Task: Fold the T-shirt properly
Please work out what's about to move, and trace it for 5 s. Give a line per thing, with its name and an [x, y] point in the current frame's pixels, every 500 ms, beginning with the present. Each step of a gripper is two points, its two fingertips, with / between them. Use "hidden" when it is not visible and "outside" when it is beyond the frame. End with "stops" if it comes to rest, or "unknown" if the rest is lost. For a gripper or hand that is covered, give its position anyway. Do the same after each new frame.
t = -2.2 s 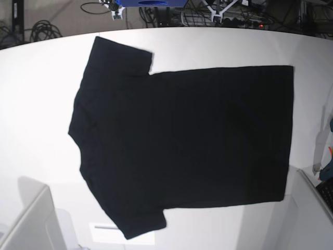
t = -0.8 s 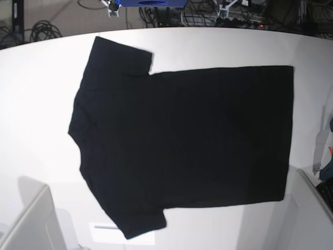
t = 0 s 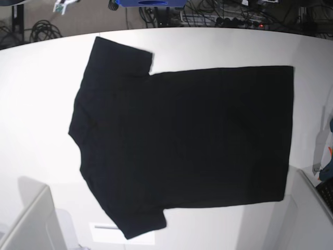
black T-shirt: [178, 136] [178, 136] [178, 136] [178, 136] [178, 136] [178, 136] [178, 136] [178, 135] [179, 129] [182, 129] [185, 139]
robot's left gripper: [255, 4]/[255, 4] [273, 32]/[272, 32] [293, 42]/[281, 45] [306, 45]/[296, 49] [306, 50]/[297, 54] [296, 63]/[289, 69] [294, 71]/[287, 77] [282, 77]/[282, 77] [283, 54]/[283, 54] [296, 67]/[296, 67] [302, 85]/[301, 85]
robot's right gripper: [76, 4]/[76, 4] [76, 59]/[76, 59] [81, 80]/[74, 72] [94, 77]/[87, 71] [93, 72]/[93, 72] [93, 72]/[93, 72] [93, 72]/[93, 72] [93, 72]/[93, 72] [89, 61]/[89, 61] [91, 91]/[91, 91] [96, 129]/[95, 129]

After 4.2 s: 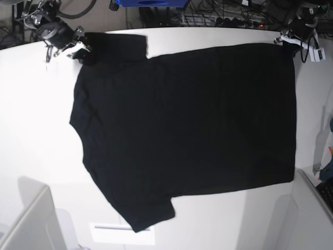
black T-shirt: [181, 124] [184, 133] [187, 143] [189, 151] [189, 151] [189, 152] [189, 151] [189, 151] [189, 151] [189, 151] [185, 147]
robot's left gripper: [285, 59]/[284, 59] [301, 76]/[301, 76] [303, 90]/[303, 90] [299, 99]/[299, 99] [294, 118]/[294, 118] [287, 124]/[287, 124] [293, 121]/[284, 128] [303, 81]/[293, 96] [294, 93]/[288, 107] [287, 96]/[286, 99] [281, 101]/[280, 102]
robot's right gripper: [88, 67]/[88, 67] [91, 111]/[91, 111] [98, 141]/[98, 141] [103, 160]/[103, 160] [106, 163]/[105, 163] [100, 165]/[100, 165] [99, 172]/[94, 162] [84, 133]/[78, 123] [88, 119]/[84, 108] [81, 129]/[79, 118] [74, 121]/[74, 121]

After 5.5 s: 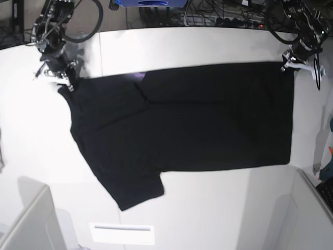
black T-shirt: [179, 126] [176, 109] [175, 101] stops
robot's left gripper: [285, 72]/[285, 72] [285, 57]/[285, 57] [287, 54]/[286, 54] [287, 52]/[286, 52] [308, 47]/[293, 57] [328, 50]/[318, 60] [324, 62]/[324, 62] [327, 63]/[327, 63] [323, 65]/[323, 65] [319, 112]/[306, 123] [297, 143]/[281, 150]
robot's right gripper: [67, 93]/[67, 92] [64, 70]/[63, 69] [68, 56]/[68, 56] [68, 56]/[68, 55] [64, 70]/[60, 63] [48, 79]/[44, 71] [80, 154]/[73, 147] [94, 166]/[81, 160] [99, 164]/[93, 162] [97, 162]/[97, 162] [97, 162]/[97, 162]

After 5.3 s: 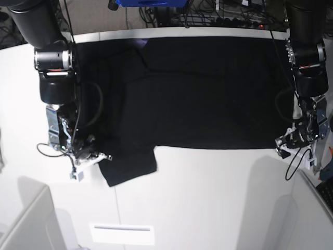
black T-shirt: [176, 100] [176, 100] [176, 100] [176, 93] [177, 83] [182, 74] [184, 70] [184, 69] [184, 69] [183, 72] [180, 80]
robot's left gripper: [294, 146]/[278, 153] [287, 147]/[282, 150] [282, 148]/[282, 148] [295, 134]/[294, 134] [300, 116]/[299, 116] [304, 97]/[303, 97] [304, 89]/[303, 88] [301, 78]/[300, 78] [315, 80]/[294, 73] [289, 59]/[289, 59] [284, 86]/[284, 86]
robot's right gripper: [97, 162]/[97, 162] [97, 162]/[97, 162] [98, 166]/[98, 166] [84, 164]/[84, 164] [72, 139]/[71, 139] [75, 99]/[75, 99] [77, 80]/[76, 80] [75, 77]/[75, 77] [77, 80]/[69, 75] [95, 78]/[95, 78] [86, 96]/[86, 96]

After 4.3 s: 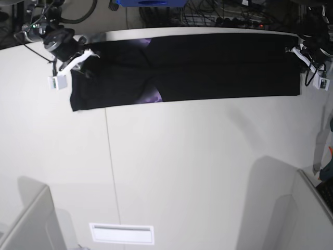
black T-shirt: [184, 69] [181, 77] [179, 84] [178, 86] [178, 86] [186, 84] [176, 85] [165, 87] stops
robot's left gripper: [296, 71]/[296, 71] [284, 71]/[284, 71] [309, 95]/[309, 95] [313, 87]/[292, 90] [285, 94]/[278, 95] [289, 89]/[287, 89] [250, 86]/[248, 85] [213, 96]/[211, 95] [209, 100]/[207, 100] [208, 98]/[206, 98] [178, 92]/[165, 88]
robot's right gripper: [94, 81]/[94, 81] [91, 88]/[90, 88] [91, 107]/[91, 107] [93, 102]/[93, 102] stops

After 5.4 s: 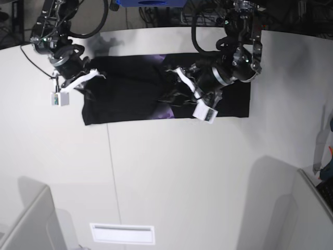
black T-shirt: [165, 87] [165, 87] [165, 87] [165, 87] [165, 87] [166, 87] [162, 90] [157, 96] [175, 95] [181, 94] [185, 93]
robot's left gripper: [172, 103]/[164, 99] [223, 95]/[223, 95] [162, 88]/[162, 88] [293, 97]/[293, 97] [295, 64]/[294, 64] [272, 77]/[272, 77] [239, 93]/[239, 93] [219, 102]/[219, 102] [219, 99]/[218, 99] [219, 96]/[218, 96] [221, 92]/[220, 92]
robot's right gripper: [93, 102]/[93, 102] [94, 103]/[93, 103] [93, 103]/[93, 103] [88, 112]/[72, 105] [94, 104]/[81, 95] [107, 100]/[94, 93] [99, 96]/[98, 95] [103, 111]/[100, 111] [154, 110]/[151, 110] [173, 110]/[170, 110] [180, 109]/[178, 109]

